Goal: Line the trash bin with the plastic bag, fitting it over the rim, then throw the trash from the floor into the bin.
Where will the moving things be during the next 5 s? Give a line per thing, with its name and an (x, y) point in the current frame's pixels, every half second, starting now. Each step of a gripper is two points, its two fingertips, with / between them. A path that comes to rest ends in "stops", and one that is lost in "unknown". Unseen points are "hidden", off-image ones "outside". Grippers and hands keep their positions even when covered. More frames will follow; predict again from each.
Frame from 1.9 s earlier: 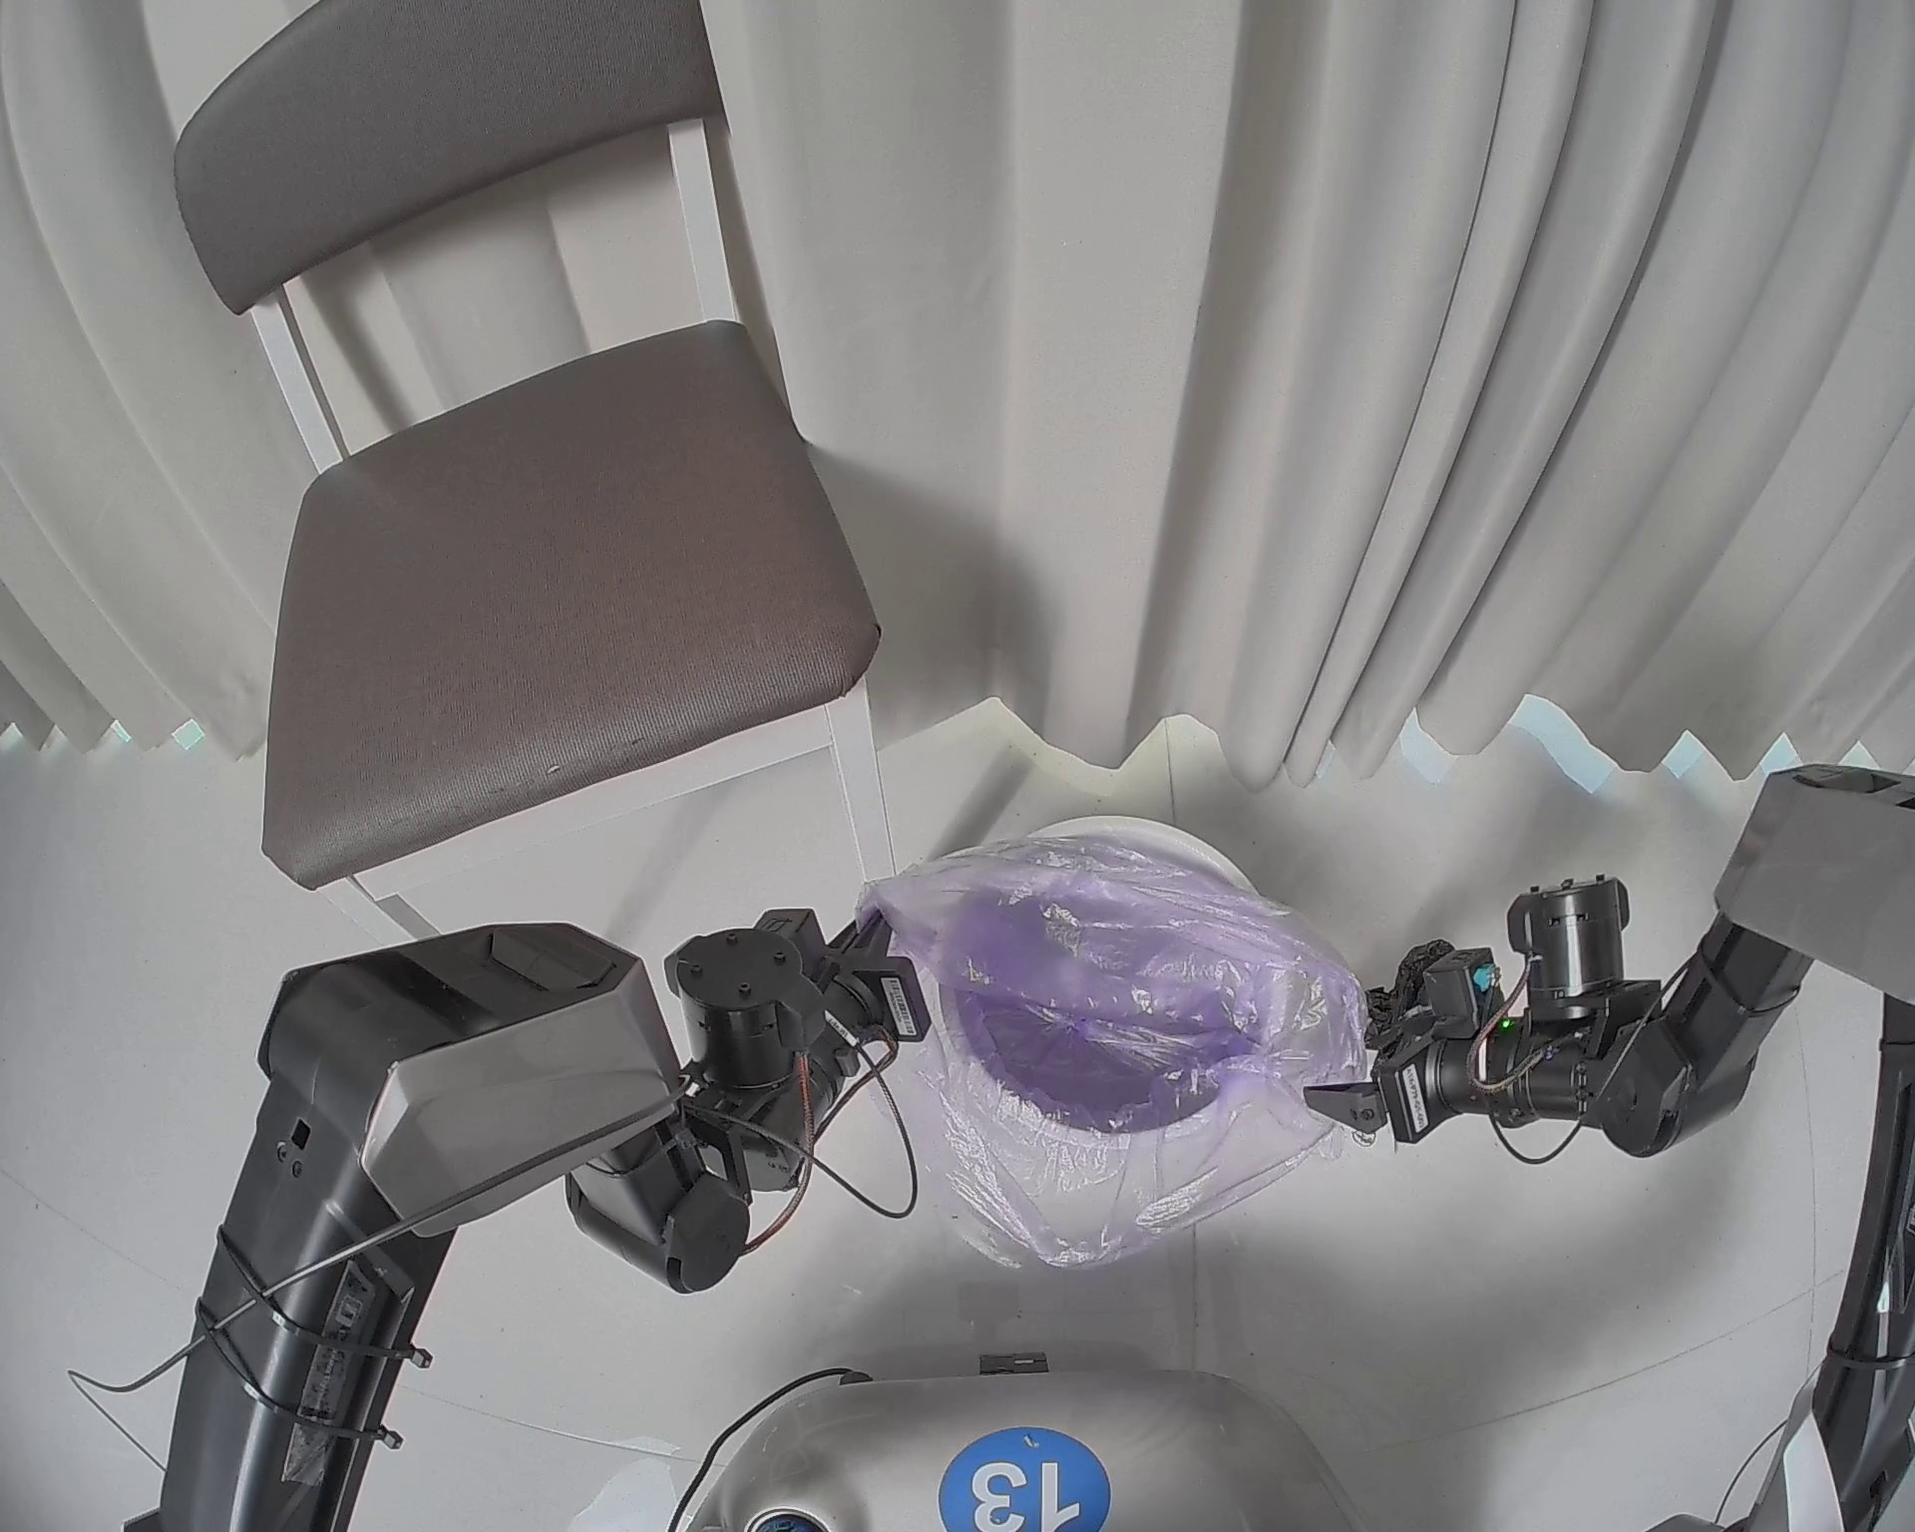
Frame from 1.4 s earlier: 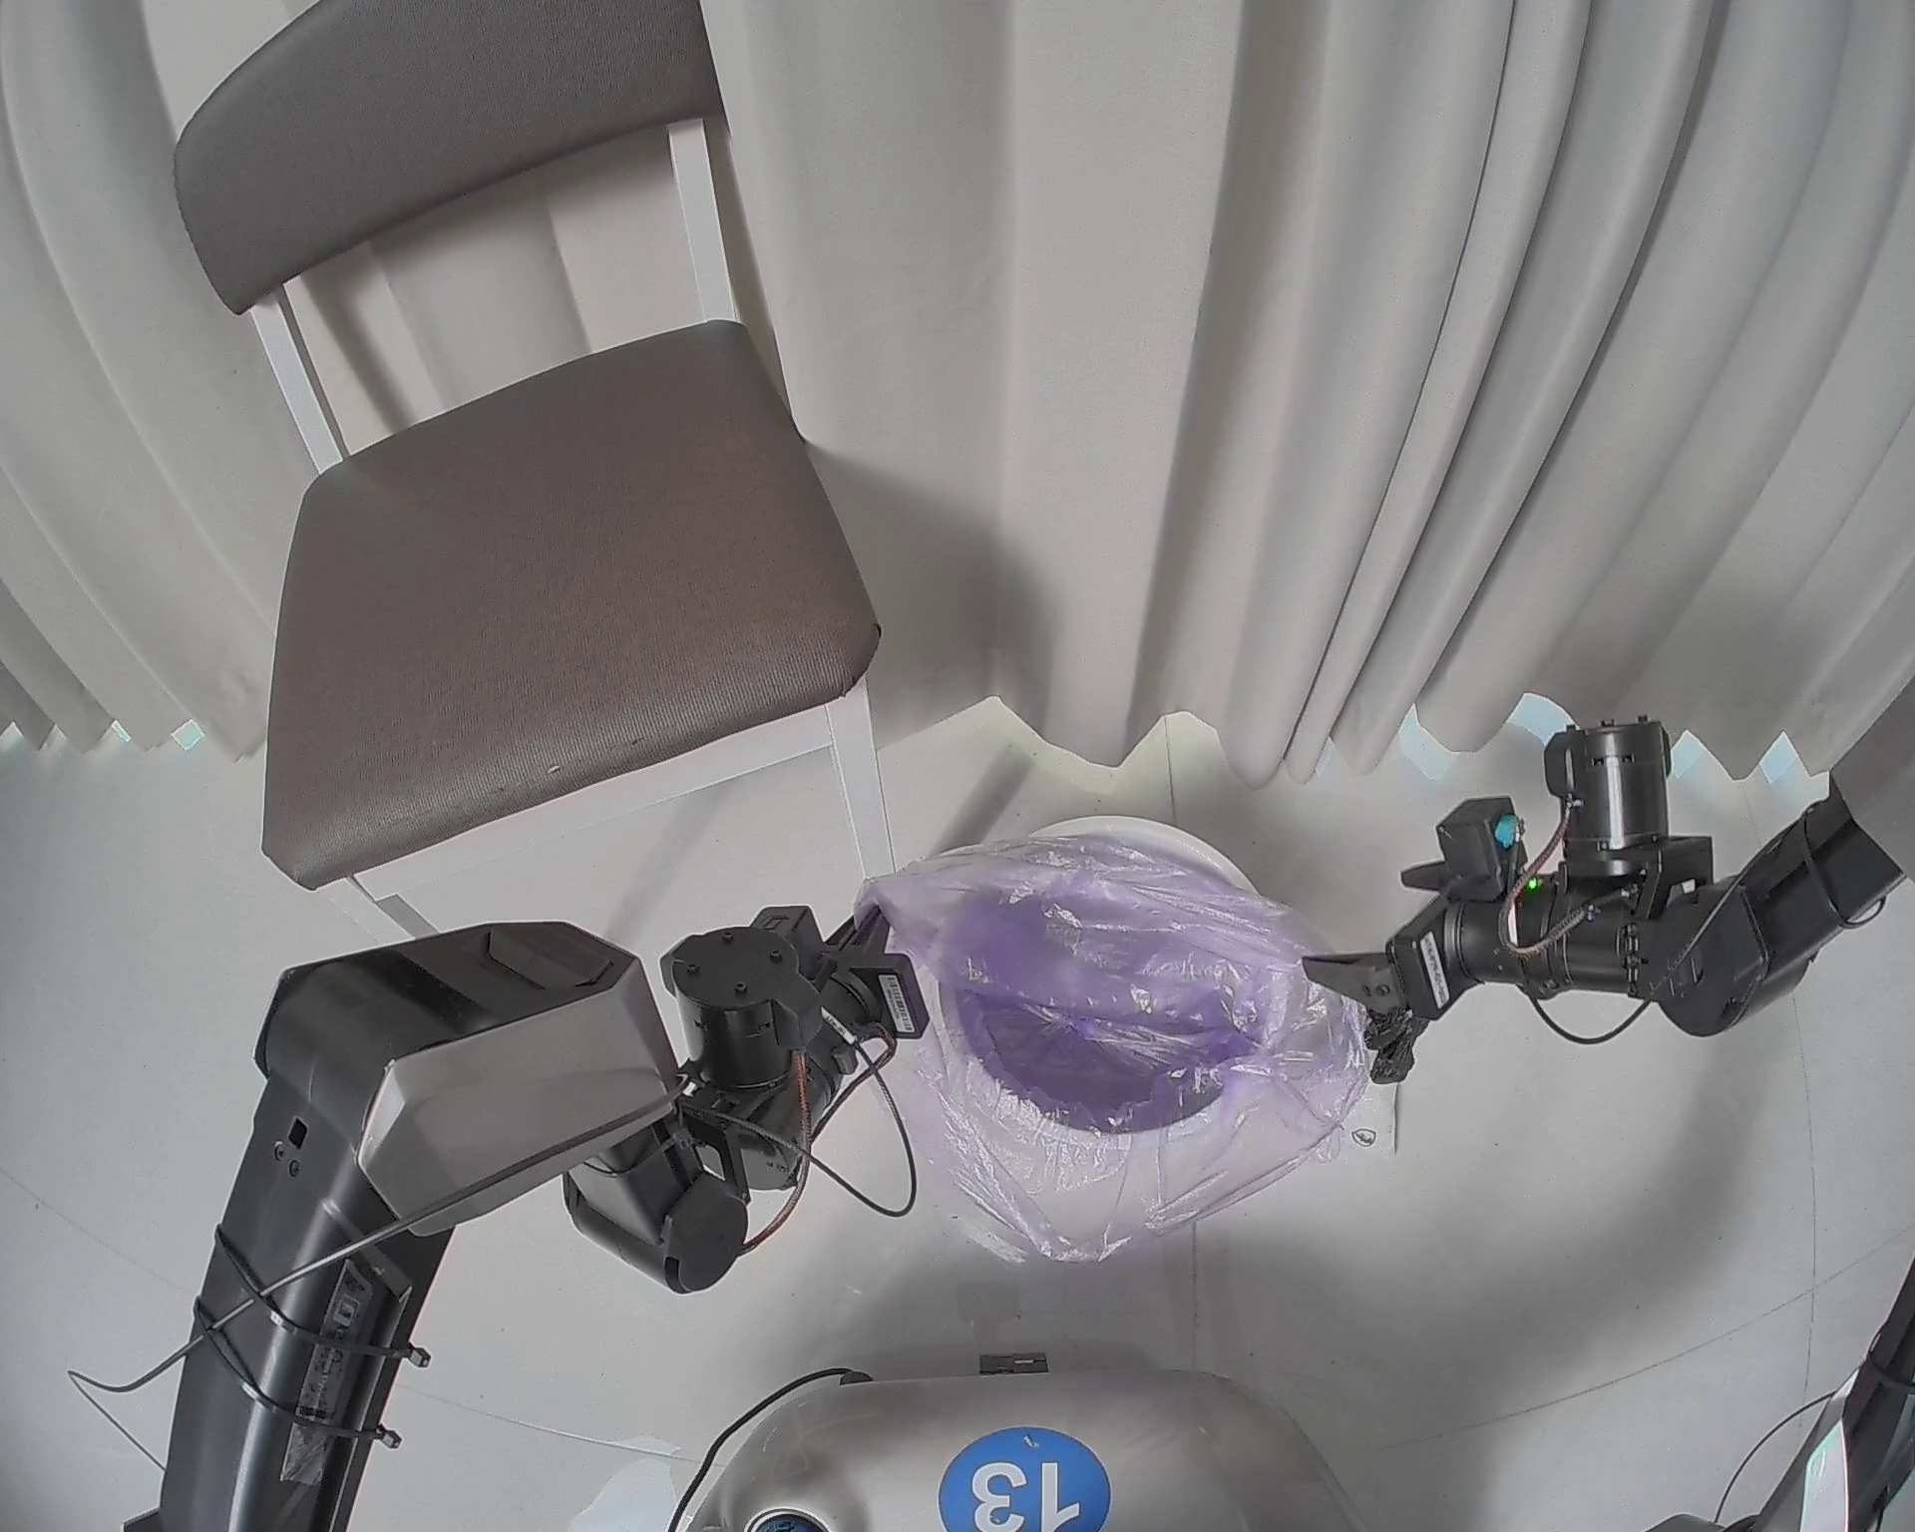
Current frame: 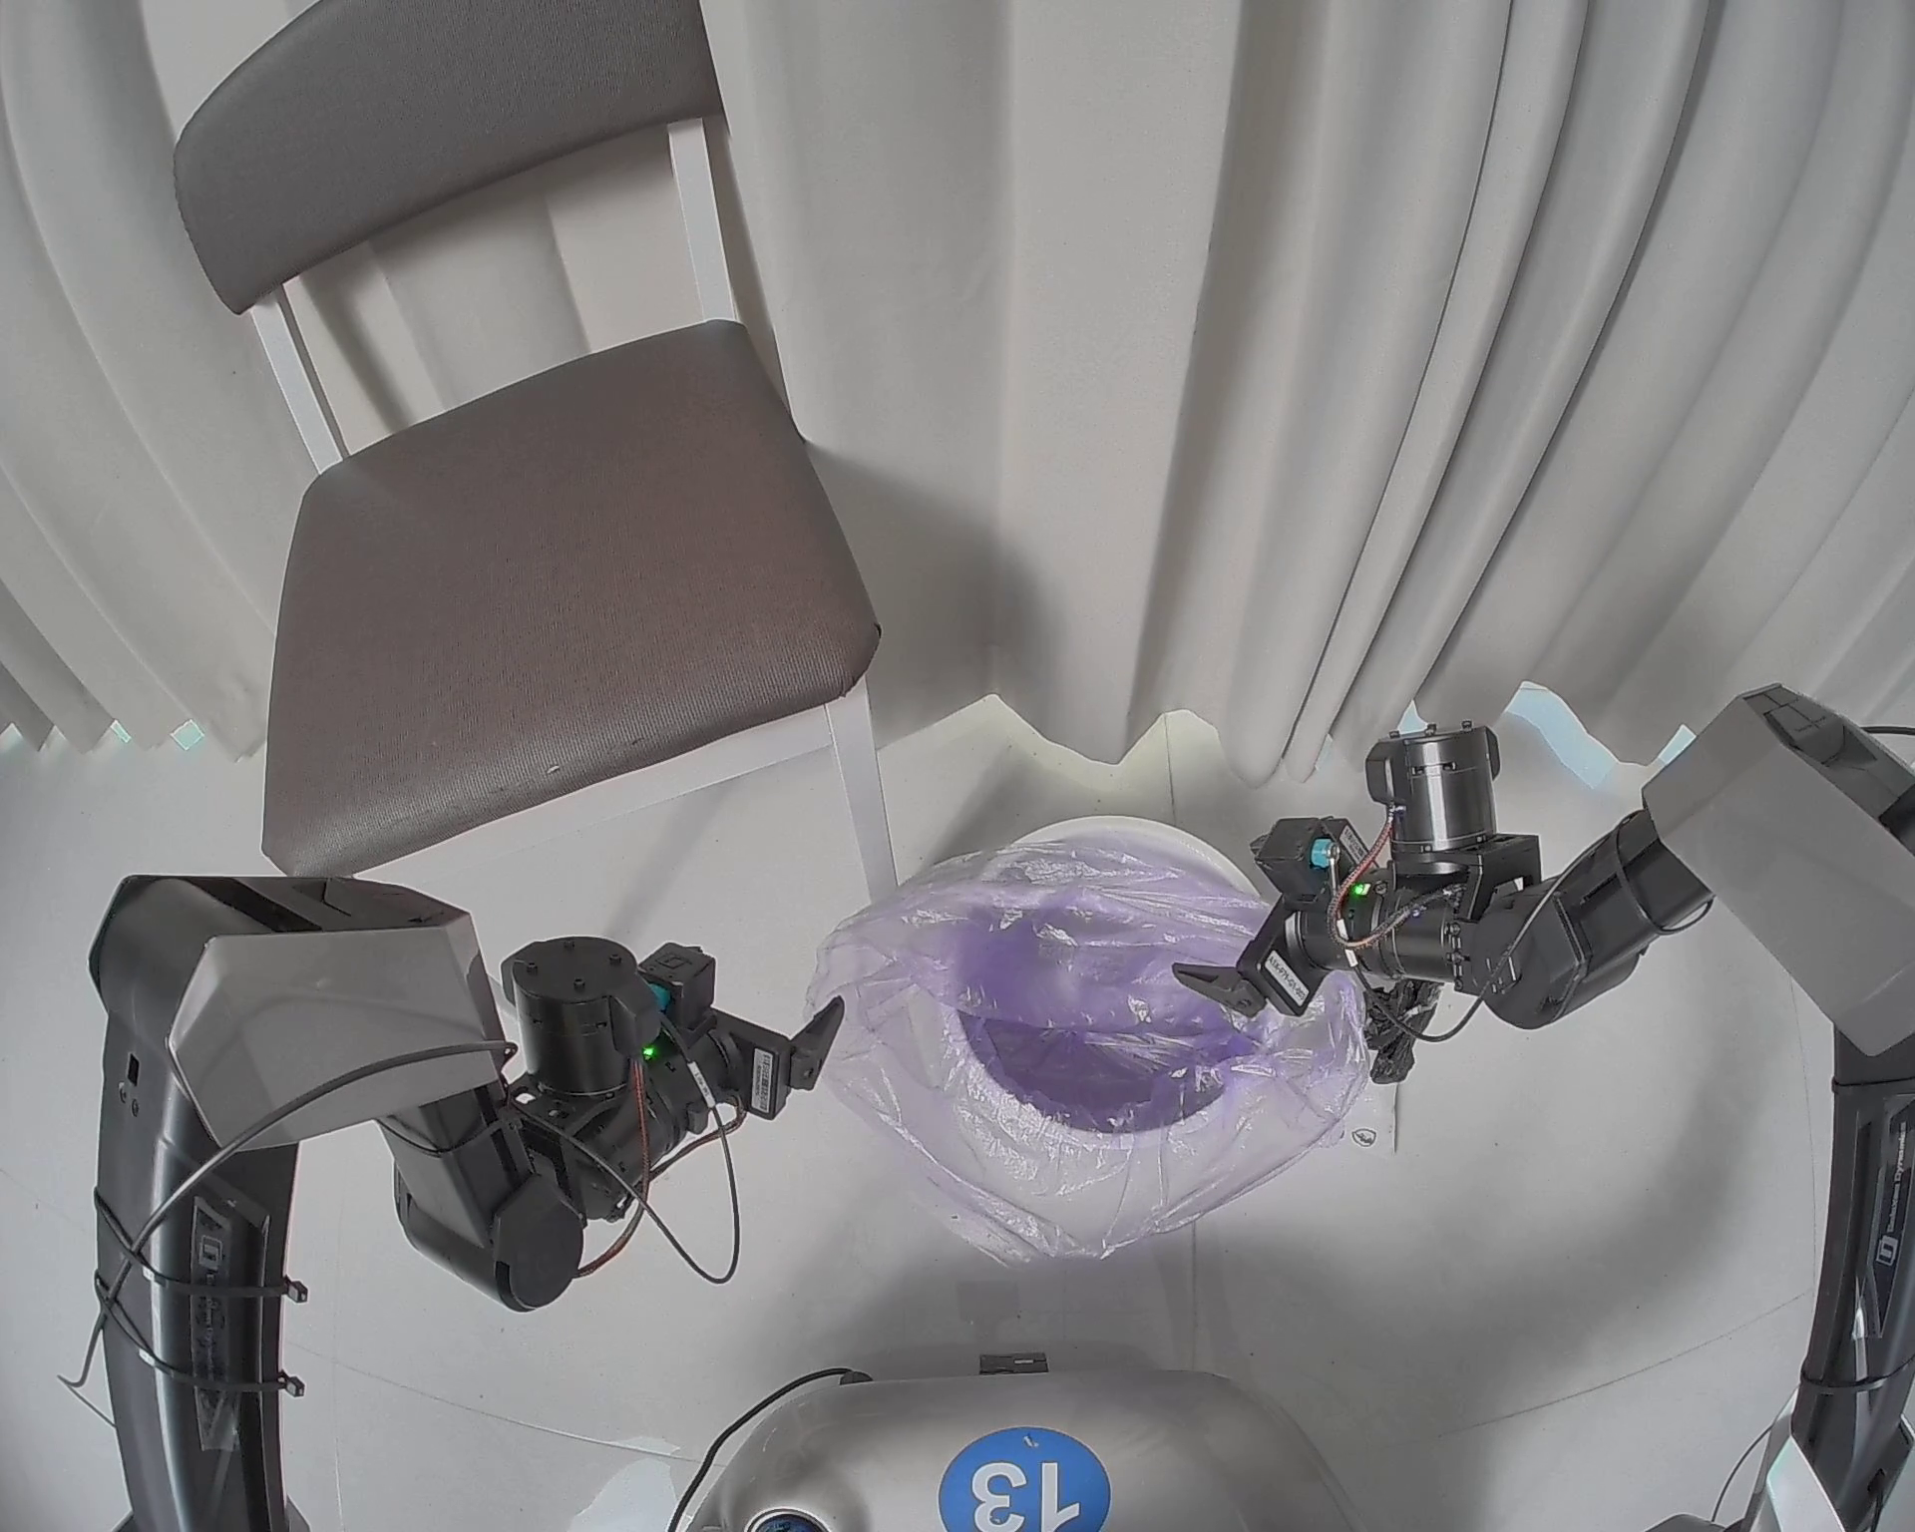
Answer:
purple plastic bag: (1095, 1041) (1095, 1041) (1107, 1017) (1116, 975) (1107, 952) (1128, 975) (1129, 971) (1109, 964) stops
robot's left gripper: (710, 961)/(842, 1015) (716, 954)/(848, 1009) (717, 951)/(850, 1006) (717, 953)/(850, 1008) (721, 959)/(854, 1014) (742, 976)/(874, 1032) (810, 1006)/(944, 1046) (737, 951)/(867, 996) (730, 924)/(864, 969) (772, 909)/(912, 934) (784, 924)/(922, 945)
robot's right gripper: (1177, 971)/(1253, 857) (1192, 942)/(1235, 881) (1227, 816)/(1231, 812) (1213, 732)/(1218, 730) (1181, 722)/(1186, 719) (1272, 766)/(1276, 764) (1269, 766)/(1274, 763) (1195, 739)/(1201, 737) (1164, 771)/(1170, 769) (1131, 739)/(1251, 701) (1225, 802)/(1339, 756)

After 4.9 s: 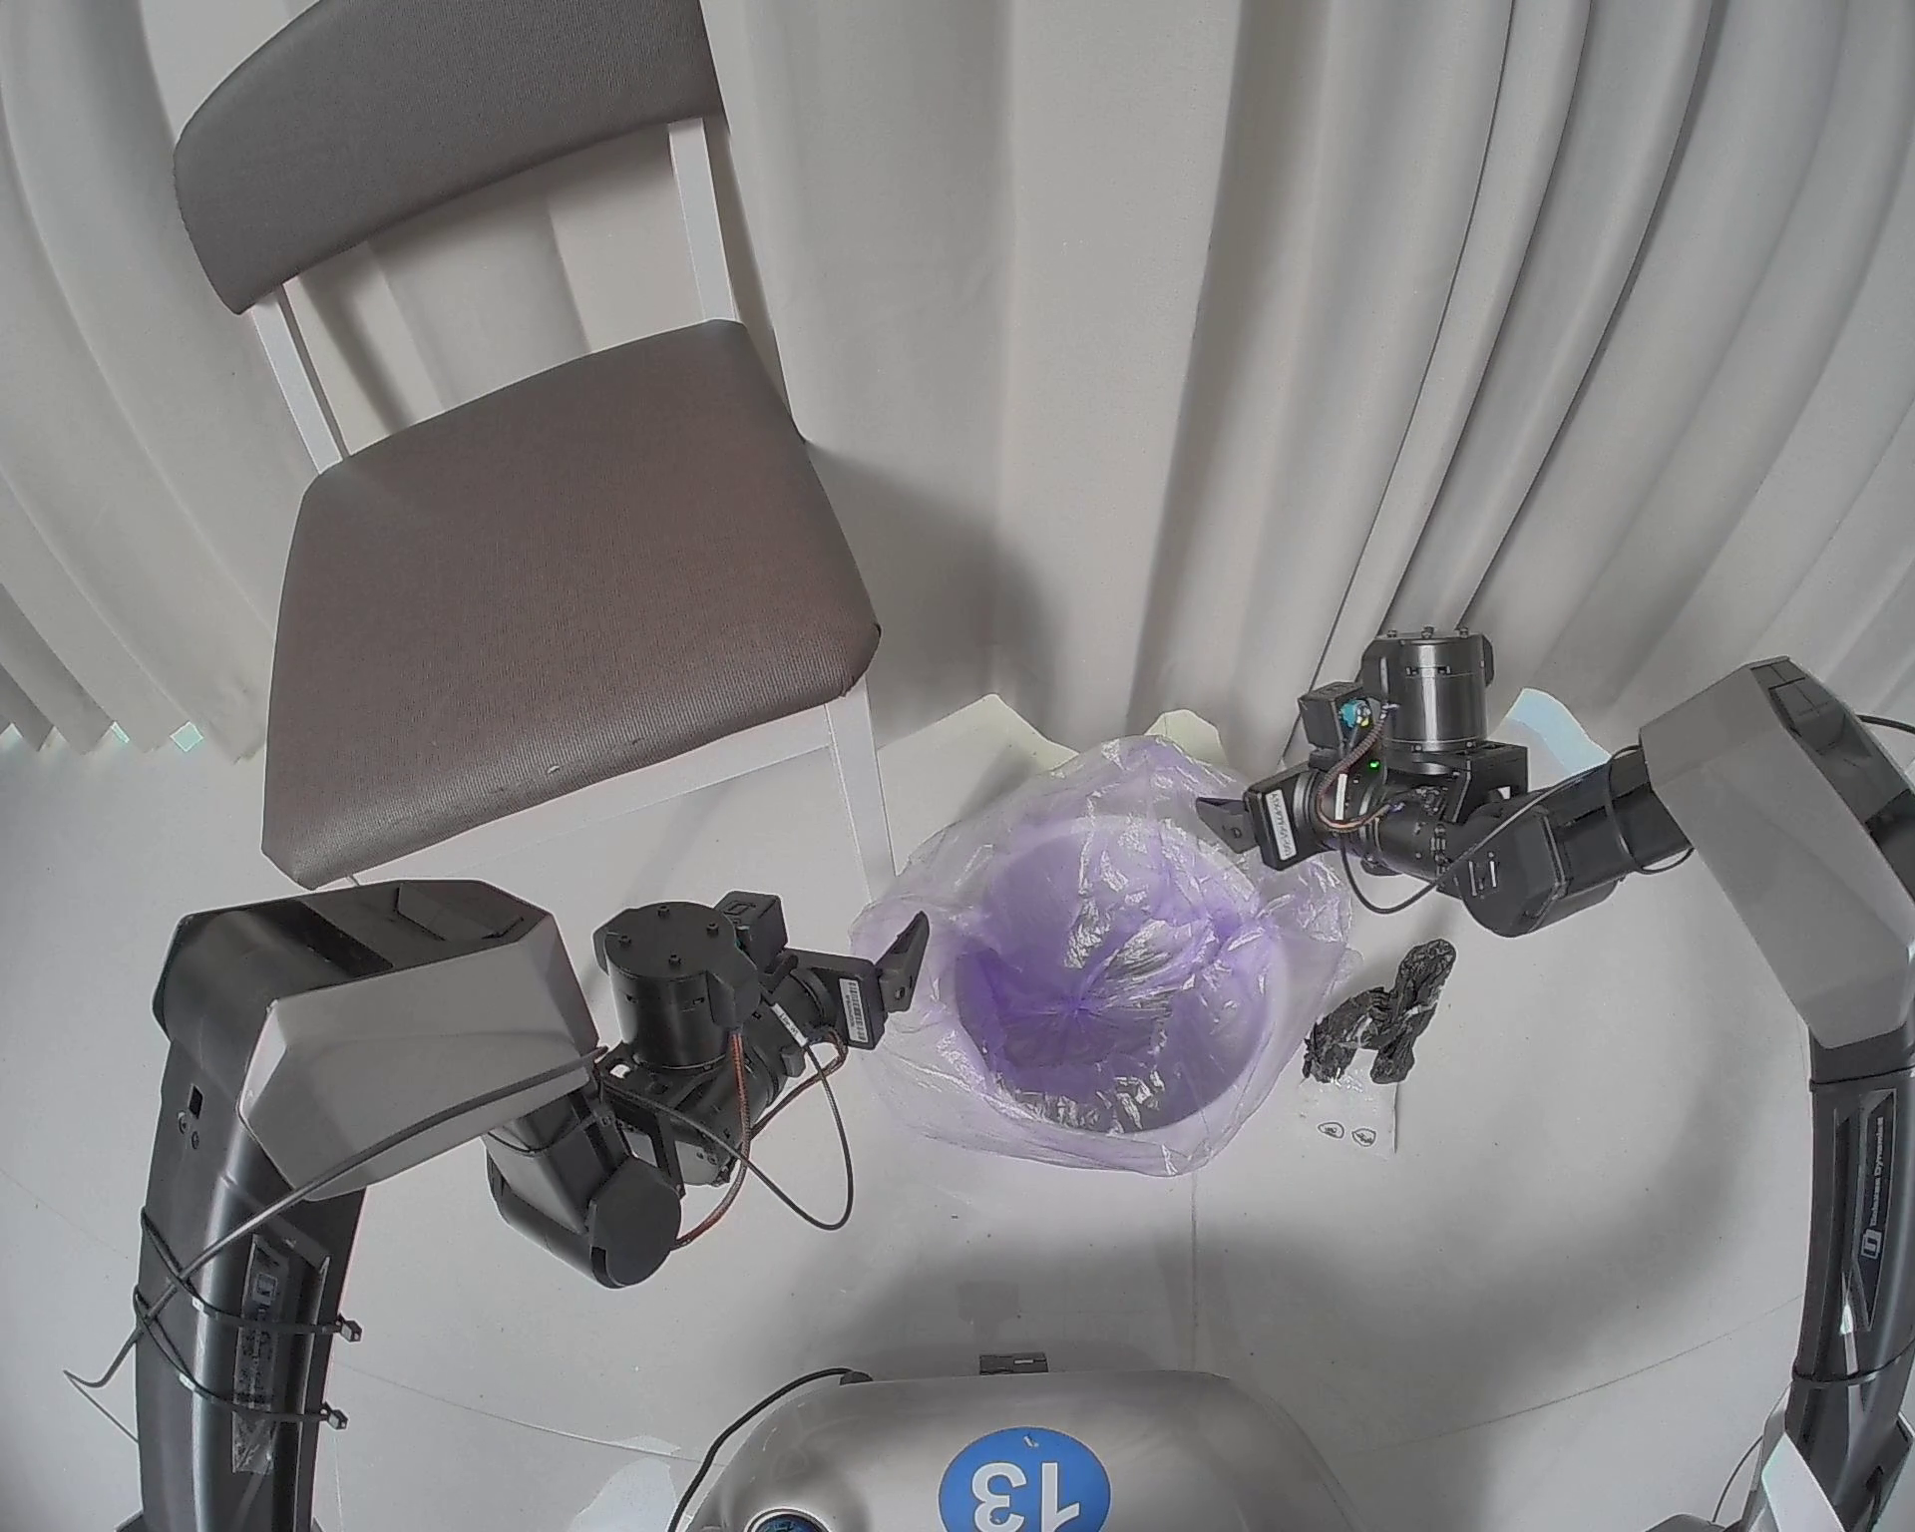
robot's left gripper: (785, 915)/(924, 936) (771, 923)/(905, 937) (758, 937)/(887, 947) (755, 967)/(881, 978) (752, 983)/(876, 995) (751, 928)/(886, 941) (793, 979)/(927, 1005) (778, 1014)/(907, 1046) (792, 1031)/(919, 1062) (802, 1041)/(926, 1069) (804, 1042)/(929, 1068)
robot's right gripper: (1216, 806)/(1330, 760) (1232, 787)/(1344, 746) (1230, 796)/(1340, 758) (1219, 808)/(1327, 771) (1218, 815)/(1326, 783) (1249, 842)/(1358, 800) (1284, 903)/(1393, 845) (1307, 929)/(1414, 870) (1302, 952)/(1407, 900) (1269, 973)/(1372, 933) (1274, 995)/(1376, 951)

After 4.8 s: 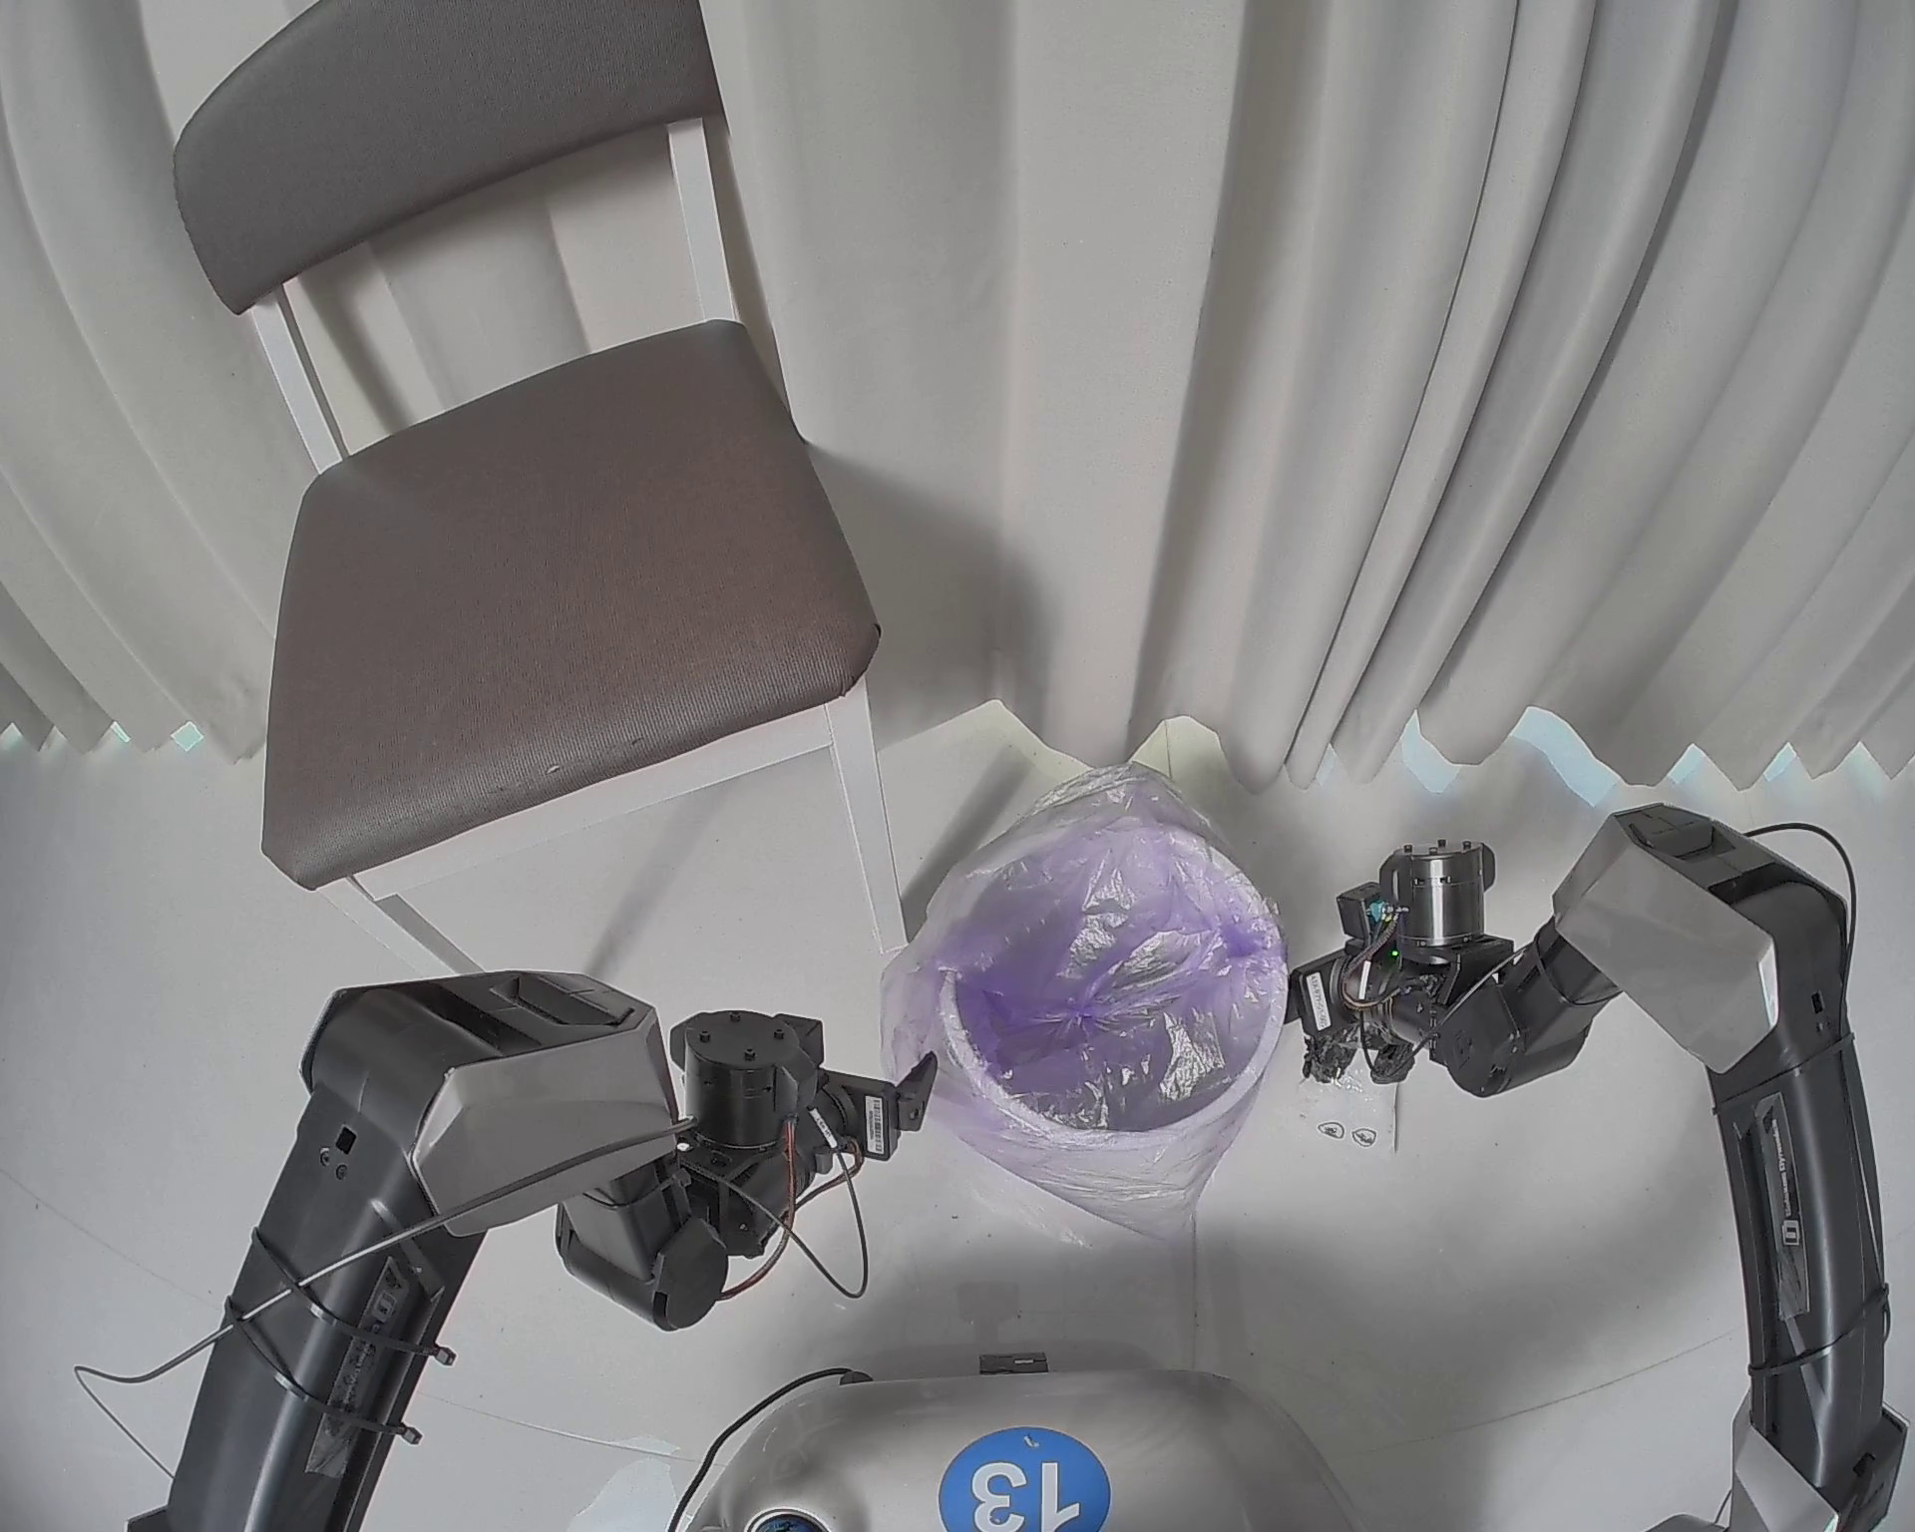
robot's left gripper: (804, 1041)/(929, 1067) (803, 1043)/(929, 1070) (803, 1043)/(929, 1070) (802, 1042)/(929, 1069) (804, 1041)/(931, 1068) (808, 1044)/(935, 1072) (808, 1045)/(935, 1073) (799, 1026)/(928, 1058) (761, 1037)/(889, 1088) (731, 1022)/(857, 1071) (780, 958)/(895, 1009)
robot's right gripper: (1259, 983)/(1361, 942) (1323, 938)/(1427, 890) (1254, 779)/(1367, 751) (1154, 783)/(1263, 758) (1126, 797)/(1234, 771) (1155, 814)/(1258, 792) (1178, 803)/(1280, 784) (1189, 885)/(1296, 839) (1176, 1023)/(1274, 919) (1158, 1081)/(1246, 966) (1157, 1084)/(1242, 968)

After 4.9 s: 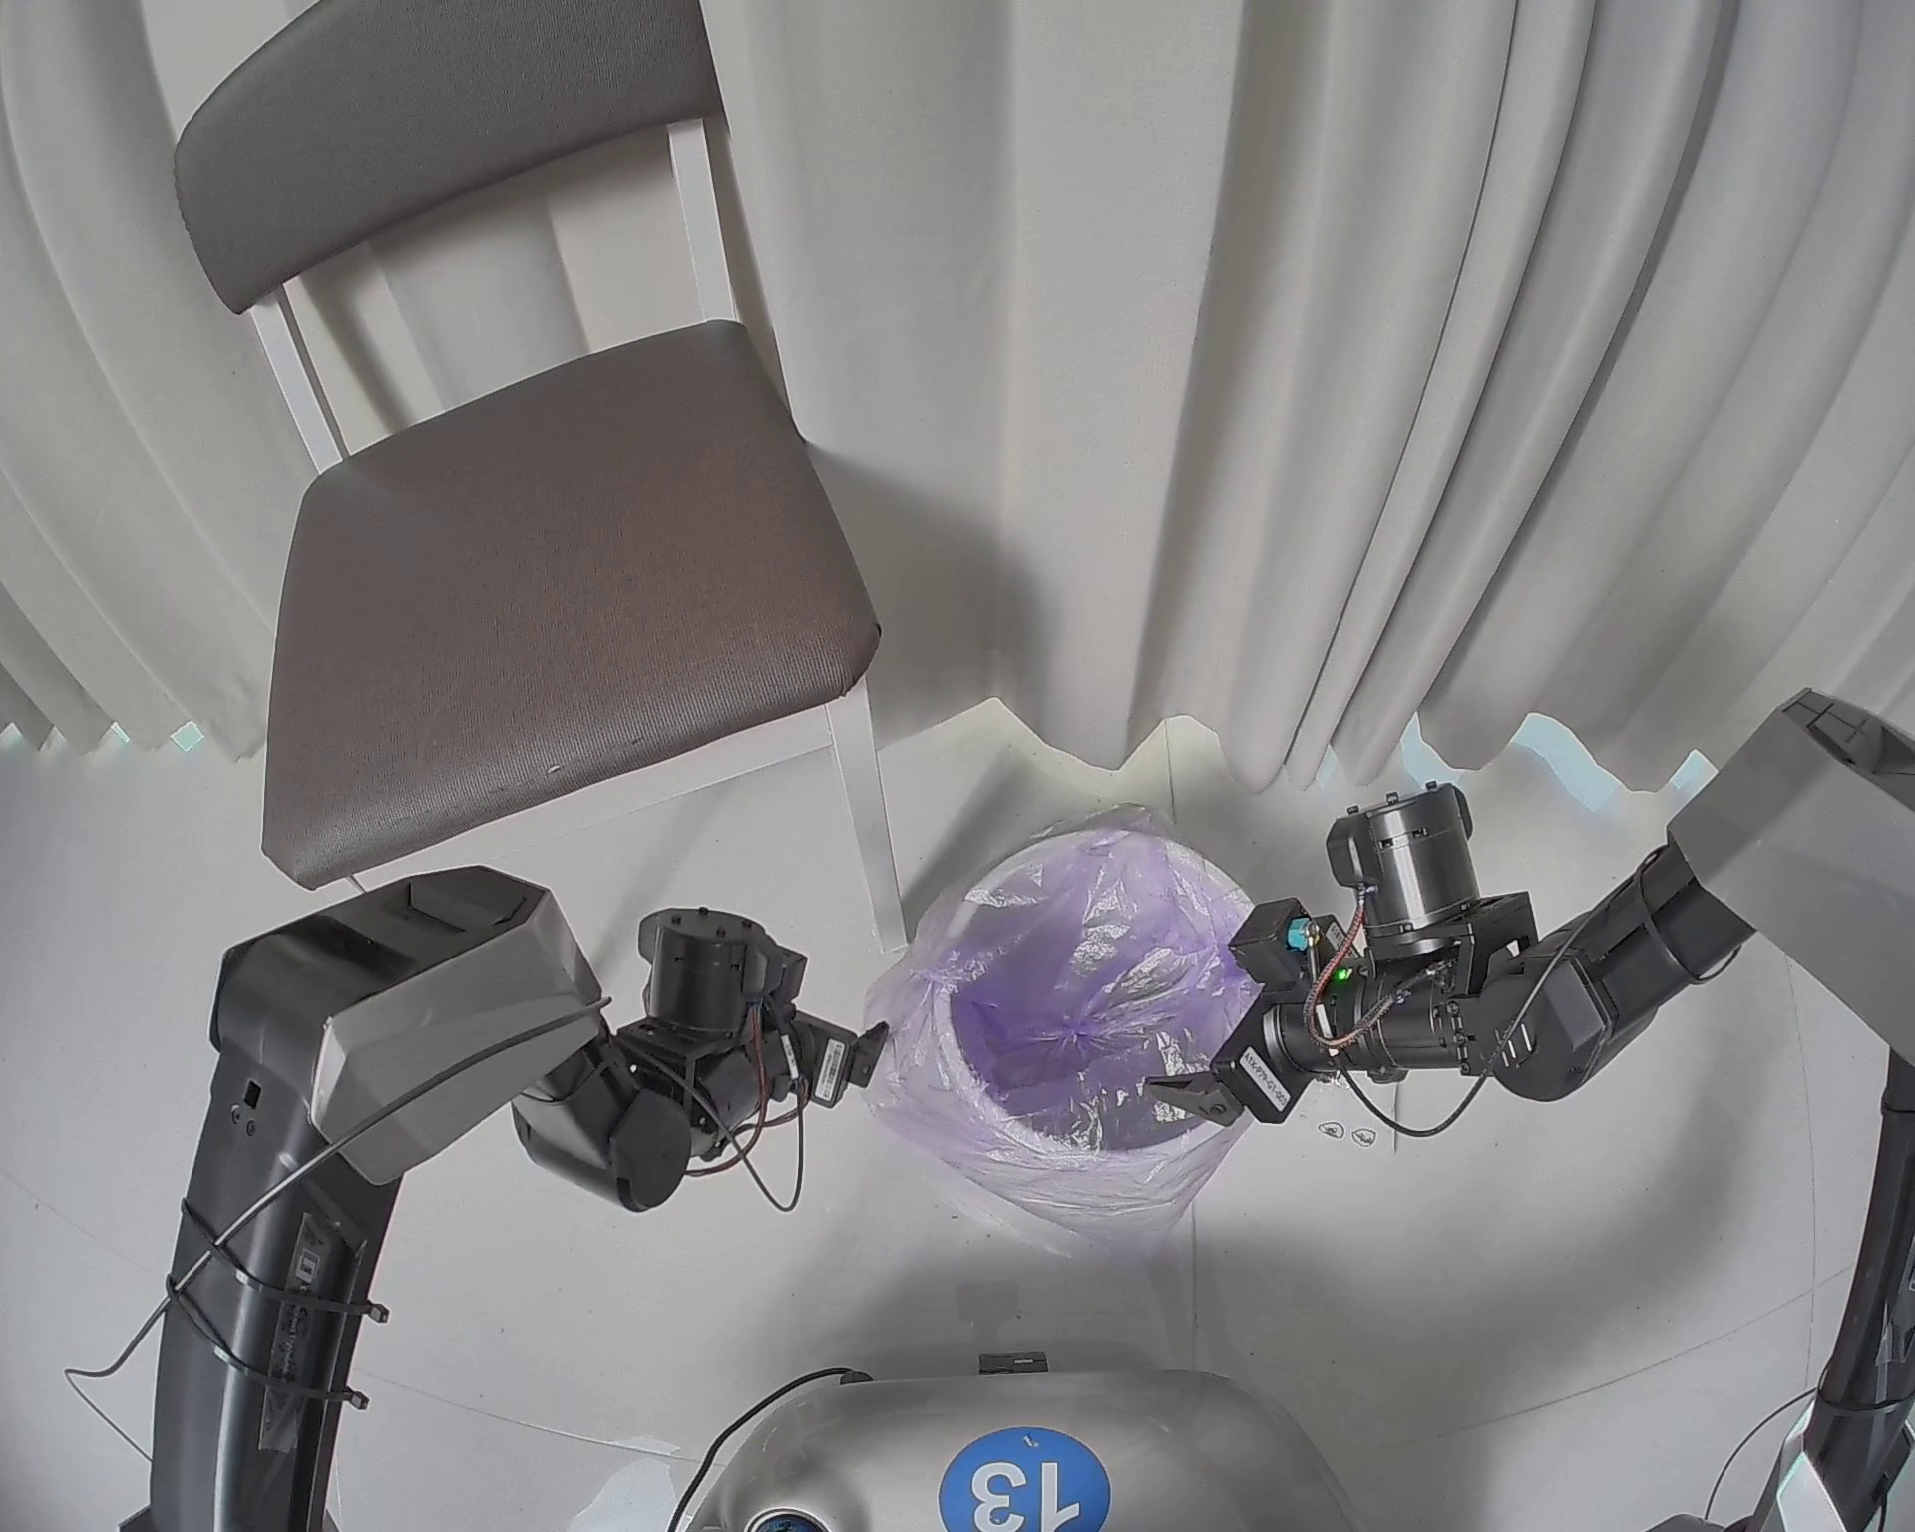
purple plastic bag: (1080, 1023) (1098, 1014) (1098, 1017) (1086, 1020) (1086, 1026) (1101, 1029) (1098, 994) (1095, 959) (1092, 929) stops
white round trash bin: (1107, 1002) (1107, 1002) (1107, 1002) (1107, 1002) (1107, 1002) (1101, 1002) (1100, 971) (1099, 940) (1098, 915) stops
robot's left gripper: (769, 974)/(886, 1026) (835, 930)/(948, 980) (788, 951)/(910, 985) (762, 950)/(892, 981) (762, 964)/(898, 991) (774, 978)/(913, 1010) stops
robot's right gripper: (1156, 1084)/(1242, 969) (1155, 1089)/(1235, 970) (1141, 1103)/(1201, 977) (1137, 1132)/(1190, 1016) (1175, 1100)/(1178, 1094) (1187, 1188)/(1189, 1182) (1157, 1177)/(1160, 1171) (1176, 1067)/(1180, 1062) (1185, 1093)/(1189, 1088) (1204, 1064)/(1208, 1058) (1212, 1123)/(1285, 1023)

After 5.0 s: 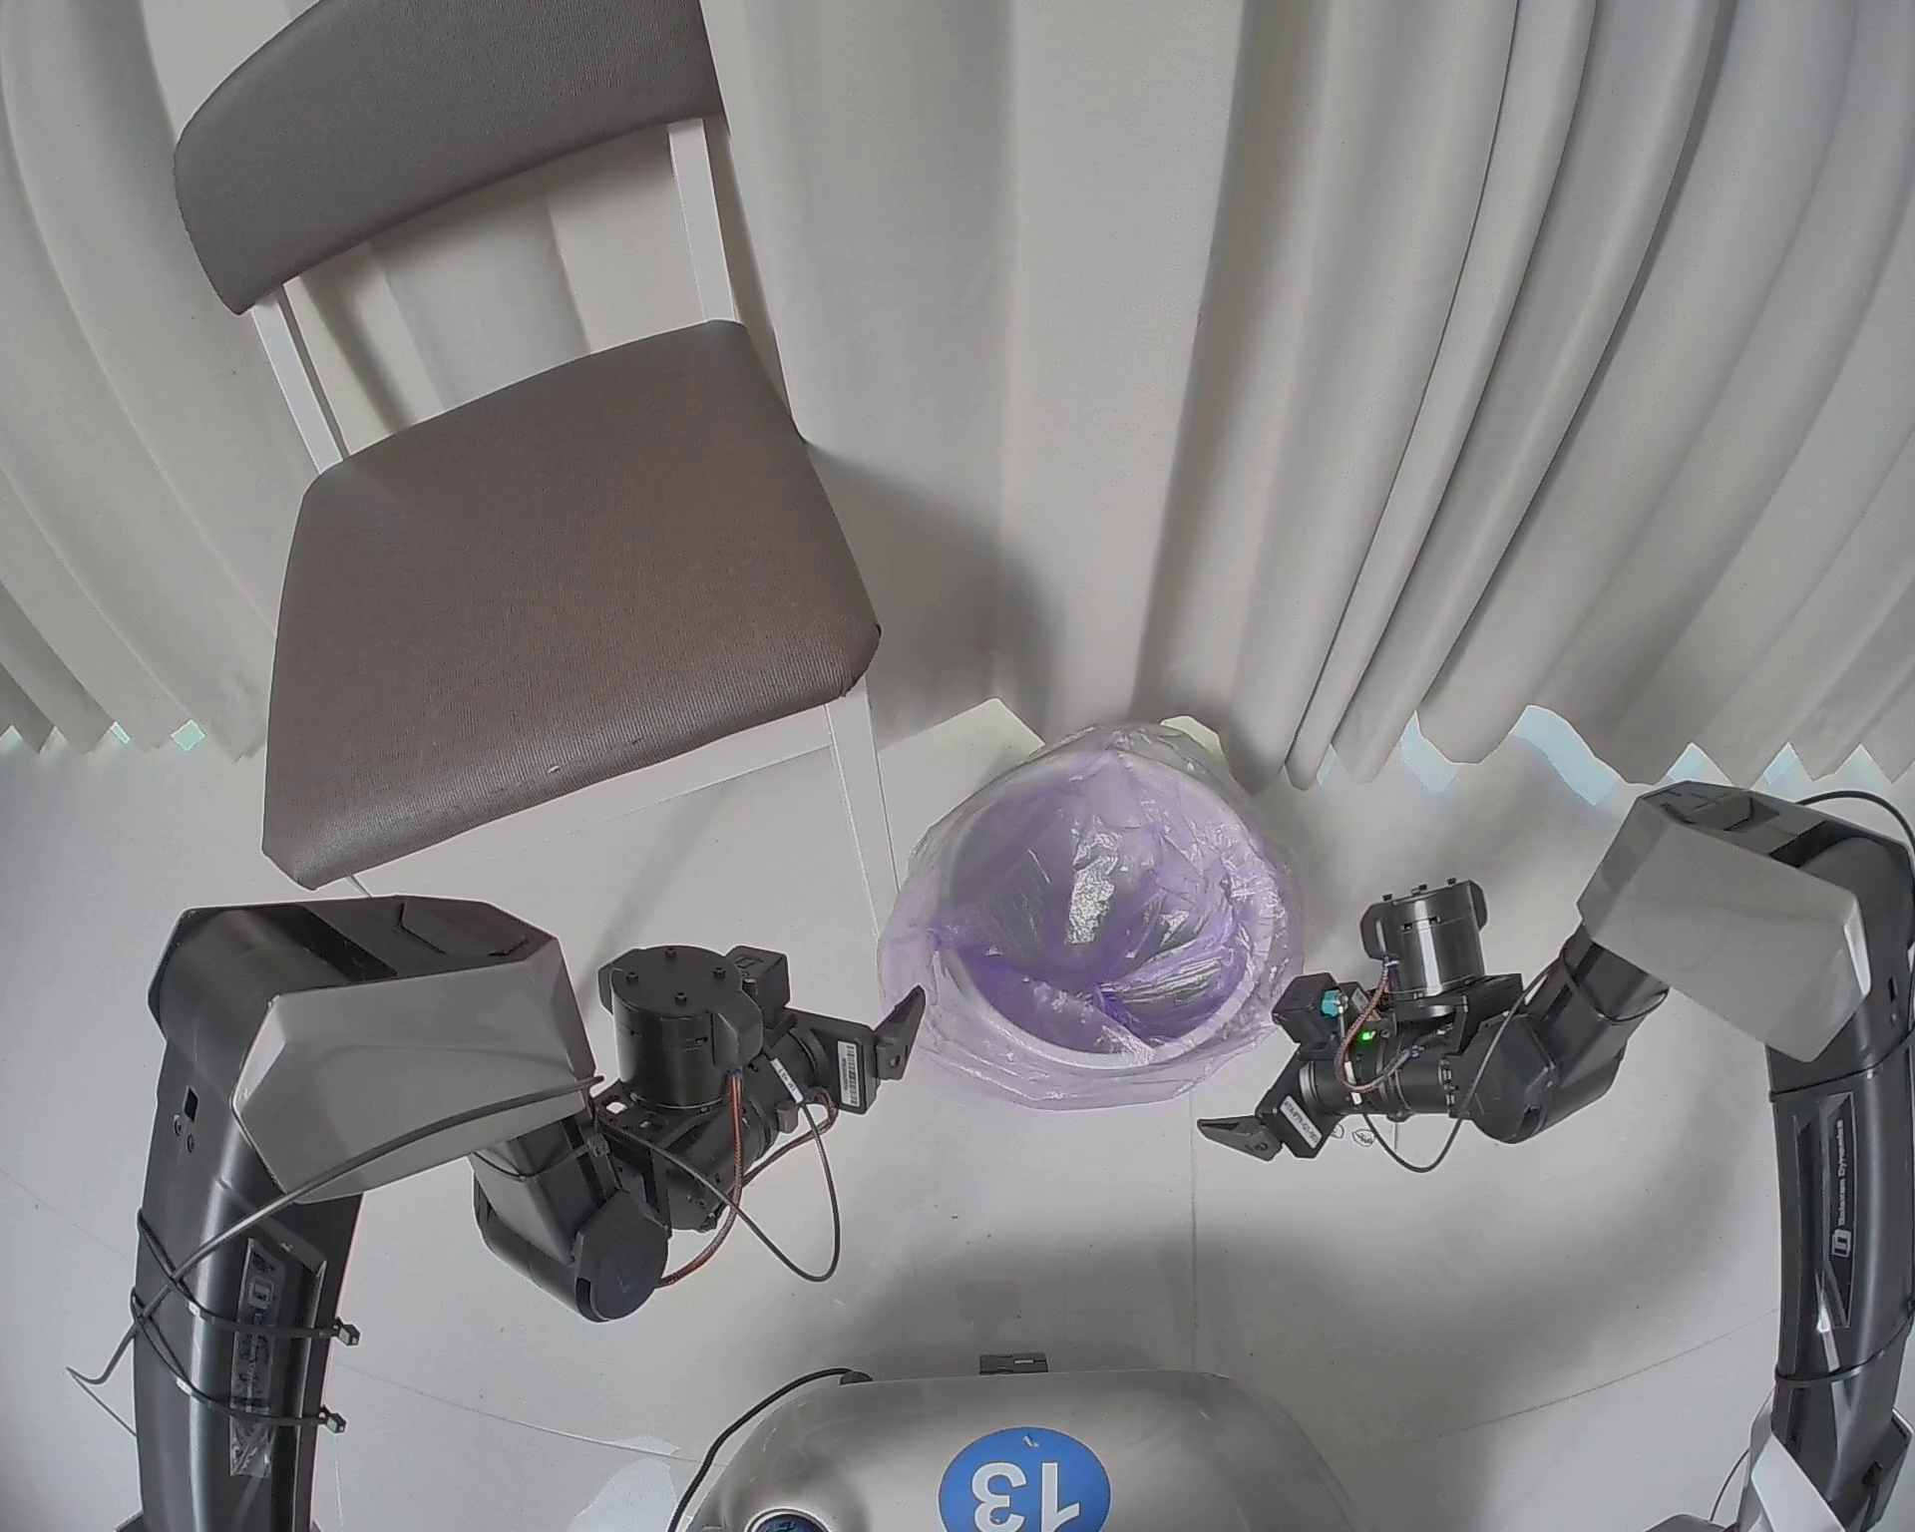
robot's left gripper: (780, 974)/(919, 1006) (782, 975)/(920, 1007) (781, 976)/(919, 1008) (780, 979)/(917, 1011) (769, 987)/(901, 1025) (777, 935)/(902, 967) (858, 949)/(974, 990) (856, 981)/(971, 1023) (813, 997)/(944, 1045) (960, 852)/(1111, 924) (1041, 782)/(1166, 872)
robot's right gripper: (1212, 1123)/(1285, 1023) (1297, 1023)/(1373, 927) (1275, 962)/(1356, 887) (1246, 978)/(1326, 911) (1280, 919)/(1365, 848) (1375, 869)/(1472, 787) (1417, 861)/(1517, 776) (1437, 871)/(1535, 792) (1461, 894)/(1563, 835) (1466, 944)/(1570, 903) (1464, 943)/(1568, 902)

